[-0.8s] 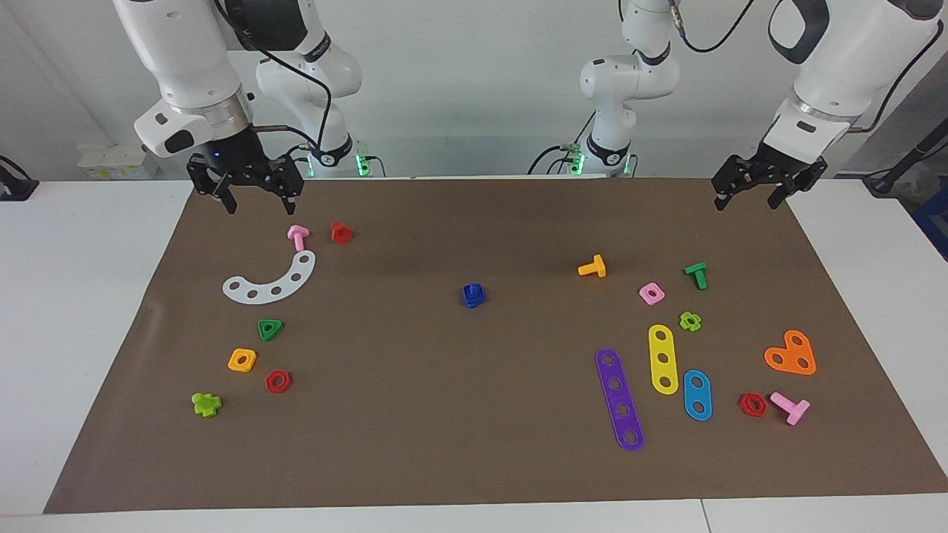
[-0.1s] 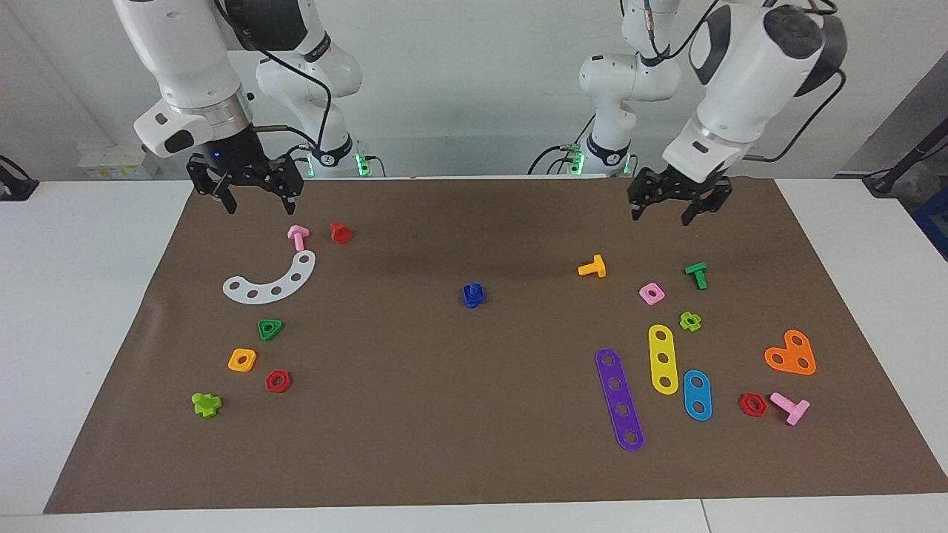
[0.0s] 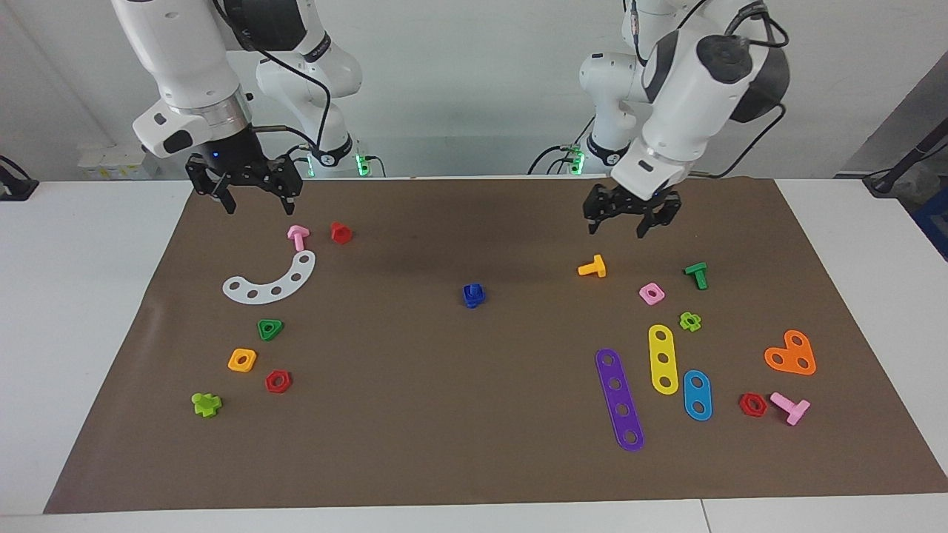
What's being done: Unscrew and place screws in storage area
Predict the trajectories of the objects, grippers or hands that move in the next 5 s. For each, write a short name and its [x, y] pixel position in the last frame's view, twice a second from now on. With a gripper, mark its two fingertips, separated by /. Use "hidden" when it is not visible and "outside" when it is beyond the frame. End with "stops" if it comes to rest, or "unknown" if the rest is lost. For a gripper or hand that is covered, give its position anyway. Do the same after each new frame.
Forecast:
blue square nut: [472, 292] [472, 292] [472, 292] [472, 292] [472, 292] [472, 292] [473, 291] [477, 286] [535, 295] [601, 309] [605, 313]
robot's left gripper: [599, 229]/[644, 232] [508, 267]/[545, 268] [466, 289]/[501, 289] [457, 288]/[489, 290] [455, 287]/[484, 289] [457, 291]/[484, 293] [461, 292]/[480, 294] [463, 287]/[483, 286] [516, 288]/[537, 283] [604, 311]/[624, 308] [595, 310]/[613, 308]
robot's right gripper: [234, 209]/[288, 211] [233, 209]/[287, 211] [233, 209]/[287, 211] [233, 209]/[287, 211] [233, 209]/[287, 211] [232, 209]/[287, 211] [233, 209]/[287, 211] [234, 209]/[289, 210] [248, 215]/[303, 215] [348, 240]/[397, 240] [426, 283]/[469, 281]

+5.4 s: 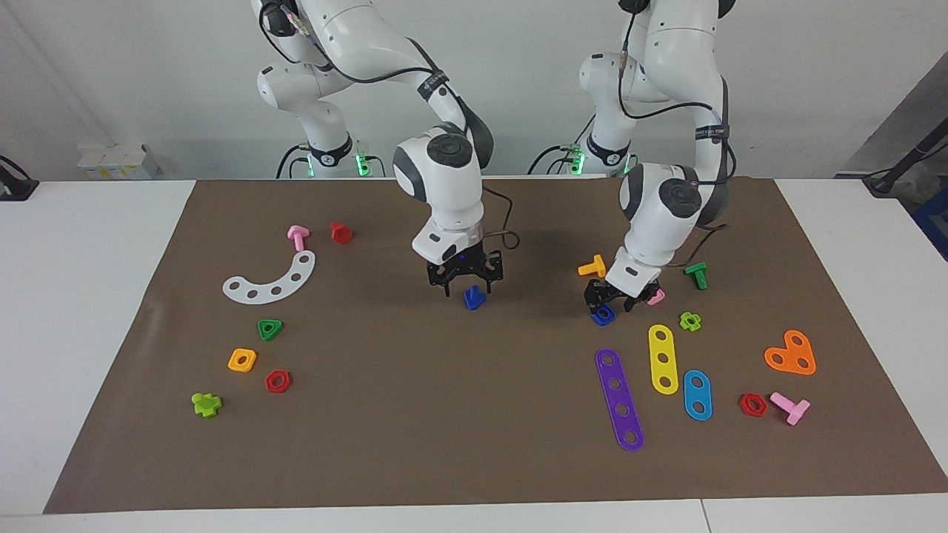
blue triangle-head screw: [474, 298] [474, 298] [474, 298] [474, 298] [436, 299] [365, 309] [310, 326] [301, 335] stops
robot's left gripper: [594, 311]/[625, 309] [635, 305]/[674, 303] [690, 278]/[731, 279] [714, 227]/[760, 228] [725, 196]/[776, 196] [727, 195]/[778, 195] [726, 195]/[775, 196] [744, 179]/[797, 179] [766, 185]/[820, 184] [771, 200]/[826, 200] [756, 193]/[808, 194]
robot's right gripper: [449, 295]/[487, 292] [459, 300]/[490, 297] [463, 297]/[486, 295] [471, 297]/[479, 296] [442, 297]/[450, 297] [357, 305]/[365, 306] [291, 322]/[300, 323] [296, 330]/[304, 330] [281, 327]/[315, 329] [236, 275]/[286, 279] [210, 215]/[264, 220]

